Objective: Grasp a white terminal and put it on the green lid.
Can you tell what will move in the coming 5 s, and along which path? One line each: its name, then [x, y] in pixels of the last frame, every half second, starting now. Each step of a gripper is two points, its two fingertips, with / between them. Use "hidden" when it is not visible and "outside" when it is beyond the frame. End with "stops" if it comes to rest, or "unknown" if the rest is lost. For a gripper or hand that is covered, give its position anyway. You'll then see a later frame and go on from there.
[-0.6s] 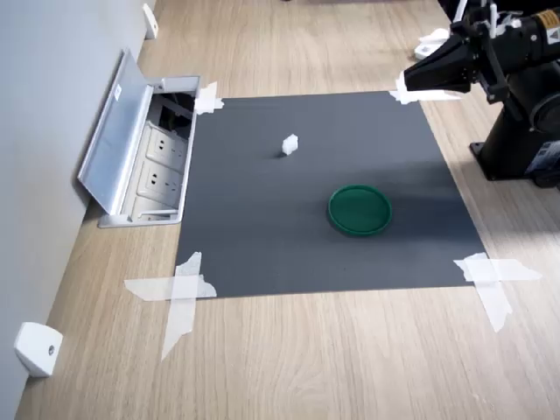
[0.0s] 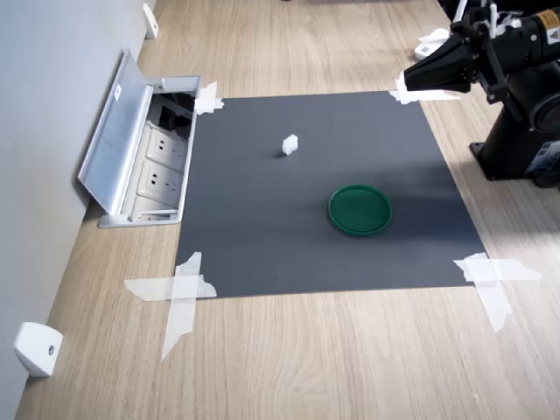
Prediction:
black robot gripper: [404, 77]/[407, 86] [404, 77]/[407, 86] [404, 77]/[407, 86] [401, 58]/[405, 67] [381, 73]/[386, 80] [341, 96]/[351, 109] [295, 104]/[313, 128] [288, 126]/[306, 150] [281, 132]/[298, 157] [285, 135]/[296, 151] [294, 144]/[301, 152]

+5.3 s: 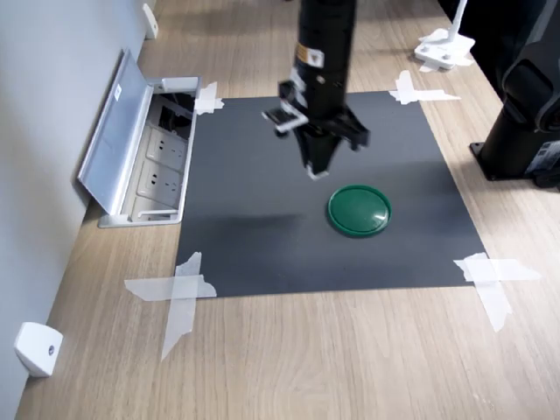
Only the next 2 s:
white terminal: [317, 168] [365, 199] stops
black robot gripper: [312, 165]/[319, 172] [360, 200]/[368, 207] [349, 195]/[374, 209] [328, 163]/[353, 180] outside

